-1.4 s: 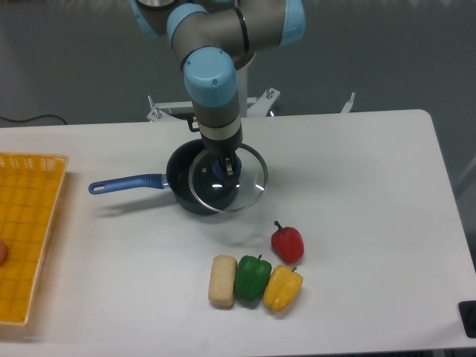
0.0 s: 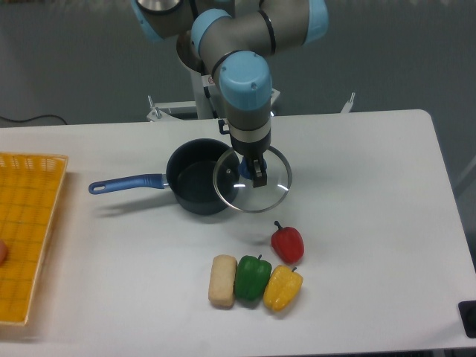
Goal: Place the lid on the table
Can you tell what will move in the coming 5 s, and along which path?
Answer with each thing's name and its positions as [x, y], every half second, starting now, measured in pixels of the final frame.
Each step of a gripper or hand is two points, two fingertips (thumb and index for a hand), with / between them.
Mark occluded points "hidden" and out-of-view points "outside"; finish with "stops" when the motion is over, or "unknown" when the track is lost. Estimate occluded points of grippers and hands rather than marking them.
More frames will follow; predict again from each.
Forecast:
glass lid with blue knob: [252, 178] [266, 180] [281, 183] [297, 191] [317, 190] [328, 192] [332, 199] [336, 206] [339, 212] stops
human hand: outside outside outside outside outside outside outside outside [98, 284]/[86, 286] [122, 259]/[112, 259] [140, 217]/[129, 202]
gripper: [256, 180]/[251, 161] [271, 180]/[266, 161] [284, 184]/[279, 165] [300, 194]/[295, 175] [324, 191]/[319, 173] [334, 193]/[330, 175] [338, 202]/[334, 185] [342, 209]/[338, 192] [344, 215]/[340, 197] stops

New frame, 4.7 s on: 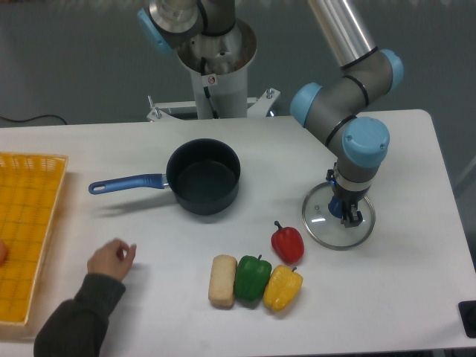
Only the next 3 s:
dark saucepan with blue handle: [193, 178] [193, 178] [193, 178] [191, 177] [186, 176] [172, 187] [172, 204]
human hand: [134, 246]/[125, 245] [143, 203]/[132, 181] [142, 200]/[131, 172] [144, 210]/[134, 187] [147, 226]/[135, 210] [130, 244]/[120, 228] [119, 262]/[108, 244]
gripper: [344, 218]/[340, 200] [344, 219]/[339, 200] [345, 223]/[338, 195] [349, 225]/[340, 191] [362, 216]/[349, 183] [366, 204]/[352, 168] [370, 205]/[353, 167]

